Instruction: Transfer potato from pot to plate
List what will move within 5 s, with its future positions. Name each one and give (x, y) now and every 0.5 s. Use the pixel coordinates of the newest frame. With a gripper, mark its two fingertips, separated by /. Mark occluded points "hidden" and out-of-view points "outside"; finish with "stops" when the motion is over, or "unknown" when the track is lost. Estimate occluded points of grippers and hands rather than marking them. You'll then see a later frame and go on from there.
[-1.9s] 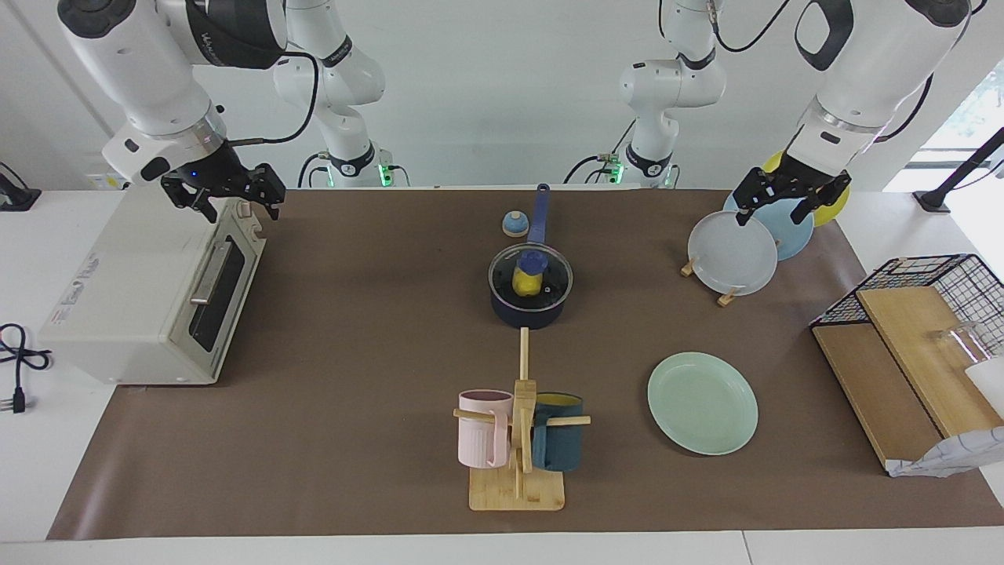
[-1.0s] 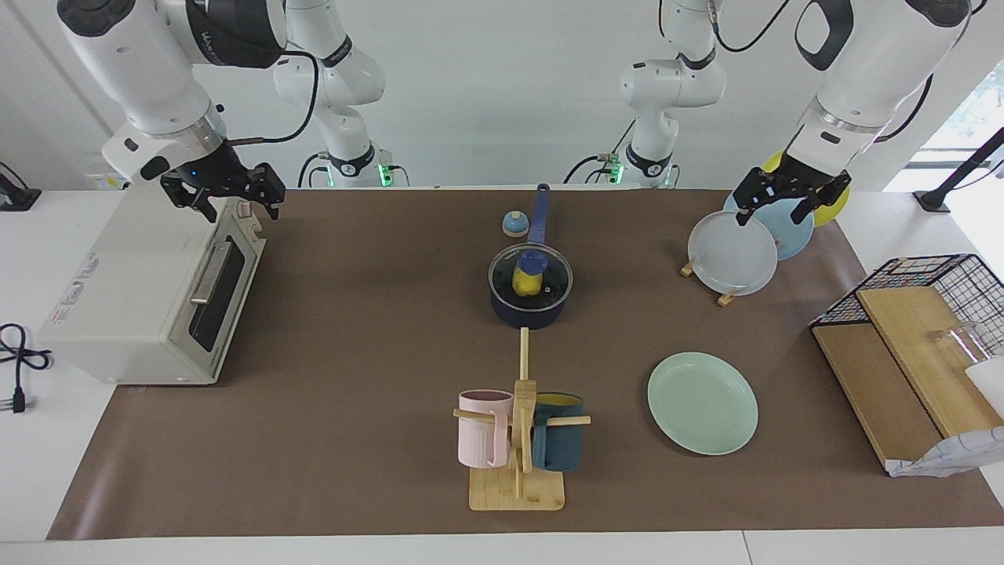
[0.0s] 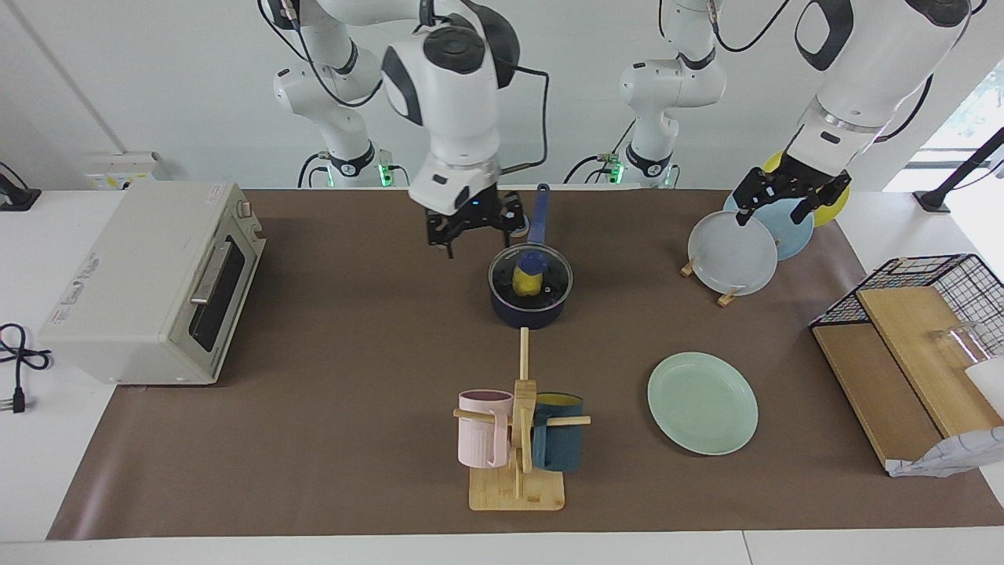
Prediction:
glass lid with blue knob: (530, 276) (530, 276) (530, 276) (530, 276) (530, 276) (519, 278) (437, 301) (334, 329) (318, 330) stops
robot's left gripper: (744, 222)/(795, 220) (744, 222)/(795, 220) (744, 222)/(795, 220) (744, 223)/(795, 220) (745, 224)/(796, 222) (745, 224)/(796, 222) (729, 223)/(782, 222) (607, 221)/(656, 220) (522, 261)/(565, 261) (515, 283)/(556, 283) (516, 290)/(556, 289)
robot's right gripper: (444, 256)/(496, 247) (522, 274)/(566, 265) (514, 283)/(556, 274) (511, 278)/(553, 270) (514, 278)/(548, 271) (518, 276)/(546, 270) (437, 297)/(469, 288) (293, 336)/(325, 323) (302, 328)/(331, 315) (287, 325)/(332, 307) (230, 246)/(288, 234)

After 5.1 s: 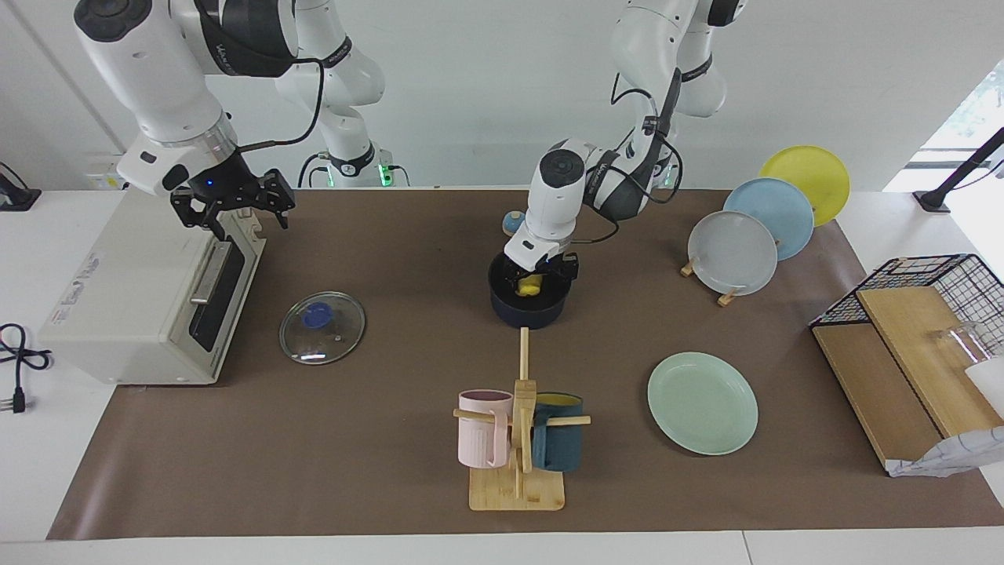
yellow potato: (527, 278) (529, 279) (532, 281) (533, 278) (572, 277) (677, 315) (710, 374) (706, 391) stops
robot's left gripper: (515, 290)/(555, 289) (511, 288)/(548, 288) (518, 290)/(542, 290) (518, 287)/(543, 286) (563, 285)/(591, 281) (678, 322)/(707, 319) (704, 393)/(733, 392) (697, 401)/(727, 400) (719, 378)/(767, 377) (765, 257)/(819, 255) (752, 205)/(804, 203)
robot's right gripper: (224, 236)/(282, 225) (210, 232)/(268, 224) (210, 228)/(268, 219) (205, 229)/(263, 221) stops

